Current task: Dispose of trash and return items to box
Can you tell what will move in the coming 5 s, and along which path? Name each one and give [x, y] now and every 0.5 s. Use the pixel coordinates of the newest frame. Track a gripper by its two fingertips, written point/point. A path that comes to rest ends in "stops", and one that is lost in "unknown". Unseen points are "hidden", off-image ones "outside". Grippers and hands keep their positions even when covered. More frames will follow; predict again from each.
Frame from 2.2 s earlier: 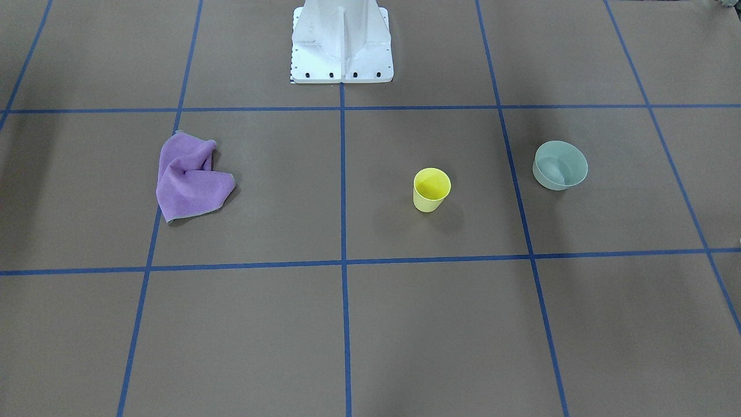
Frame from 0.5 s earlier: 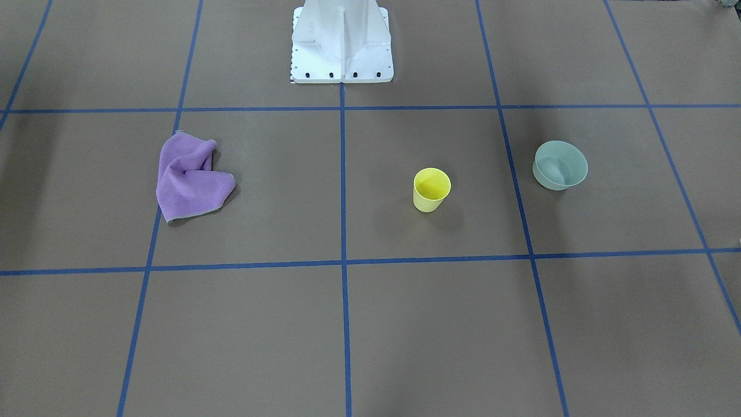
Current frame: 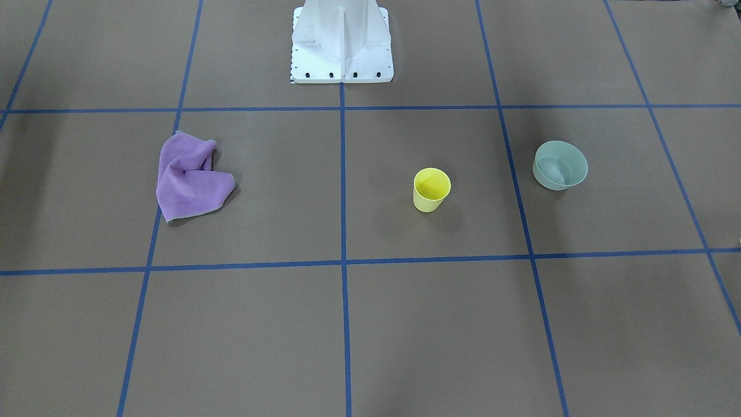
pale green bowl: [560, 166] [560, 166] [560, 166] [560, 166] [560, 166] [560, 166] [580, 171] [645, 187] [711, 204] hidden hidden
robot's left gripper: outside outside [733, 160]/[691, 160] [661, 150]/[623, 152] [617, 165]/[585, 168] [598, 171]/[571, 172] [579, 170]/[571, 170] [594, 152]/[593, 152] [703, 180]/[702, 181] outside outside

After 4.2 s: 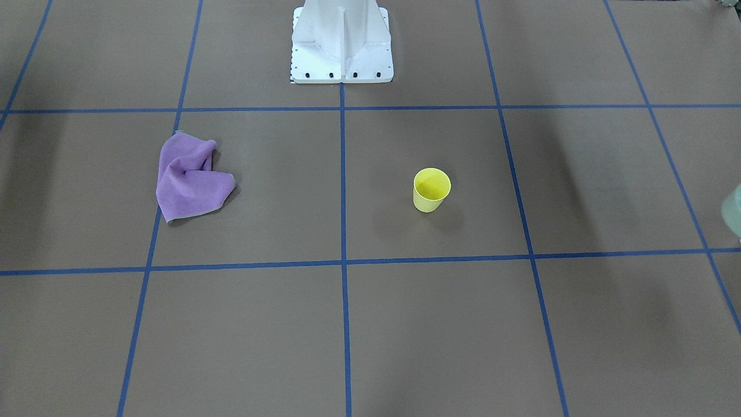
robot's left gripper: outside outside outside outside outside outside outside/[728, 245] [655, 210]/[627, 228] [612, 205]/[583, 220] [597, 200]/[566, 215] [541, 191]/[507, 204]
robot's right gripper: outside outside outside outside outside outside [37, 154]/outside [132, 165]/[88, 168] [183, 167]/[141, 170] [193, 175]/[157, 177] [169, 179]/[167, 180]

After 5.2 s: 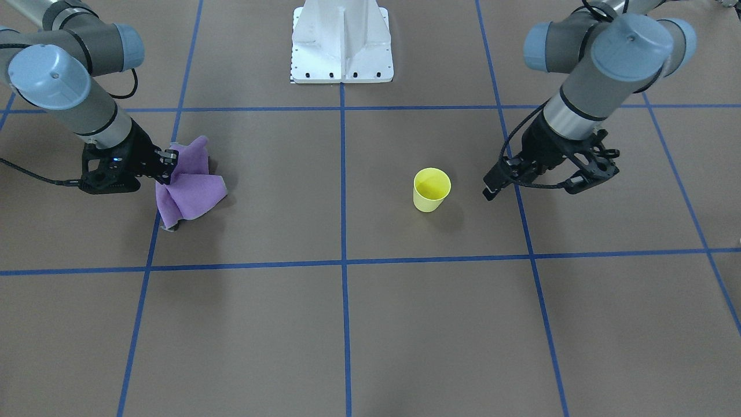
yellow cup: [431, 190] [431, 190] [431, 190] [430, 188] [432, 185] [462, 190] [580, 211] [698, 232] hidden hidden hidden
purple cloth: [189, 185] [147, 196] [106, 206] [59, 207] [13, 195] [1, 163] hidden hidden hidden hidden hidden
robot's left gripper: [521, 184]/[488, 196] [482, 170]/[448, 179] [466, 167]/[436, 175] [457, 171]/[433, 178] [442, 176]/[441, 177] [470, 181]/[469, 181] [574, 196]/[573, 197] [735, 216]/[734, 216] outside outside outside
robot's right gripper: [163, 178]/[161, 178] [123, 180]/[122, 180] [79, 183]/[77, 183] [35, 179]/[33, 179] outside outside outside outside outside outside outside

